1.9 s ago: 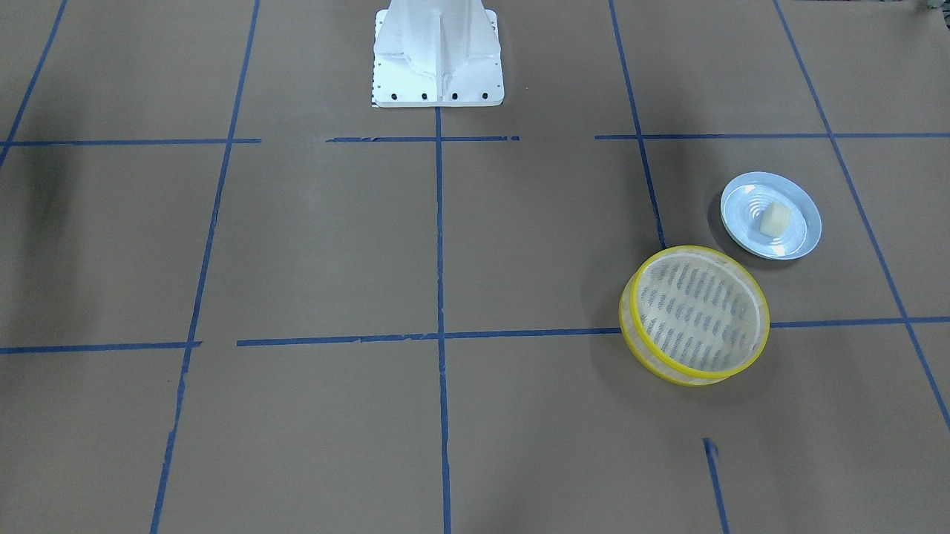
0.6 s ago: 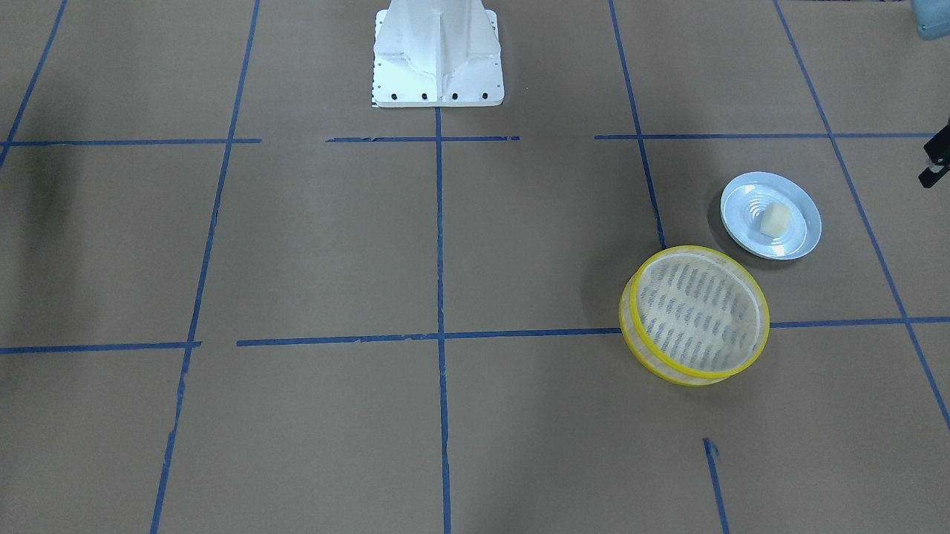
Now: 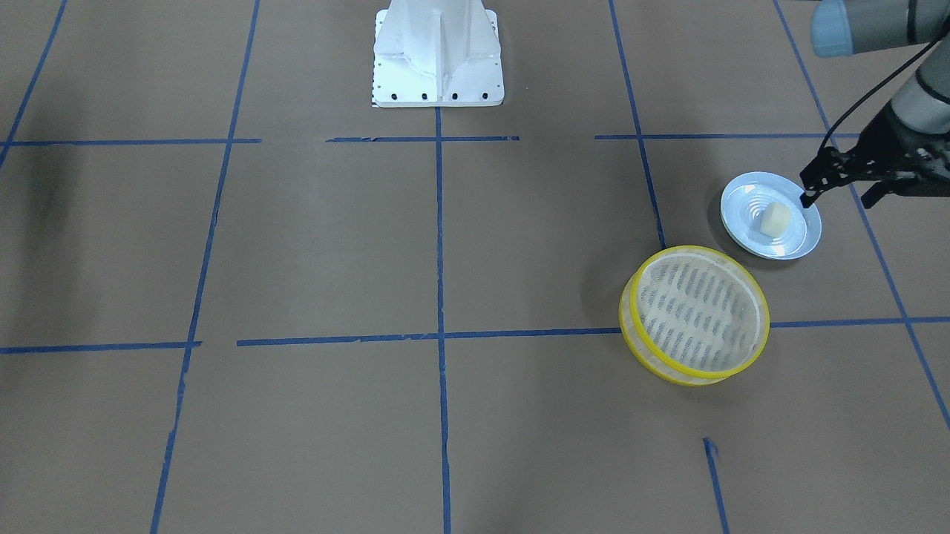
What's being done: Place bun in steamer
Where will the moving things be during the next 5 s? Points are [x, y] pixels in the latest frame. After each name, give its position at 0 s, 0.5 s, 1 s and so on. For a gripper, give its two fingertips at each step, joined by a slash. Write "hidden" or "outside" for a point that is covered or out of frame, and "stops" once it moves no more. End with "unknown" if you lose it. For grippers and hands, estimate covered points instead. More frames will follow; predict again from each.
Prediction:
white bun: [775, 220] [775, 220] [775, 220] [775, 220] [775, 219] [775, 219] [777, 221] [785, 232] [793, 244] [790, 262] [742, 289]
robot's left gripper: [865, 206]/[807, 205] [832, 213]/[782, 216] [829, 211]/[781, 215] [809, 219]/[762, 220] [805, 222]/[760, 222] [787, 224]/[766, 224] [771, 218]/[767, 217] [764, 198]/[760, 198] [805, 216]/[800, 216] [787, 260]/[782, 260] [741, 292]/[734, 291]

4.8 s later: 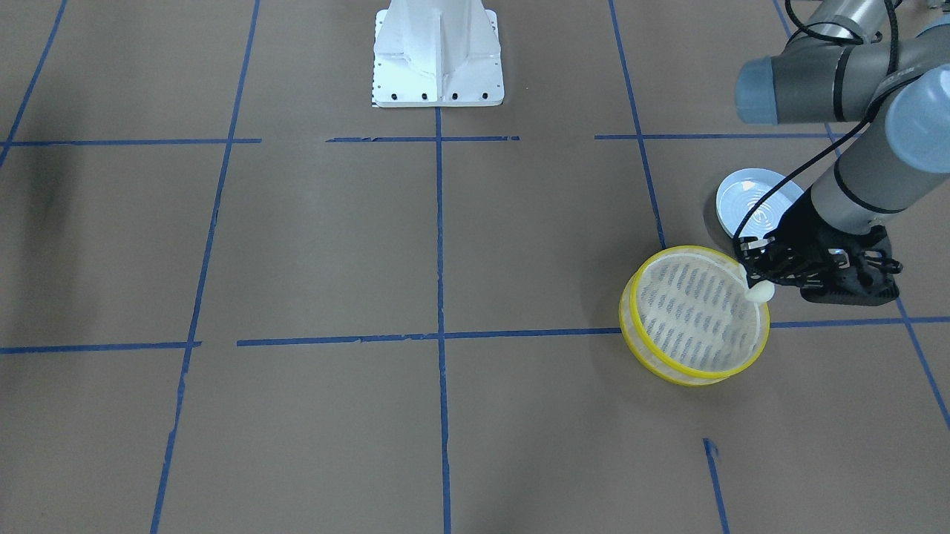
white bun: [758, 288] [715, 290] [696, 297] [693, 300] [690, 302] [685, 302] stops
robot's left gripper: [757, 284]/[751, 284] [715, 292]/[706, 291] [695, 301]/[686, 300] [701, 303]/[680, 301] [706, 306]/[680, 303] [707, 306]/[679, 303] [714, 306]/[675, 302] [772, 303]/[713, 297] [922, 259]/[855, 249] outside outside

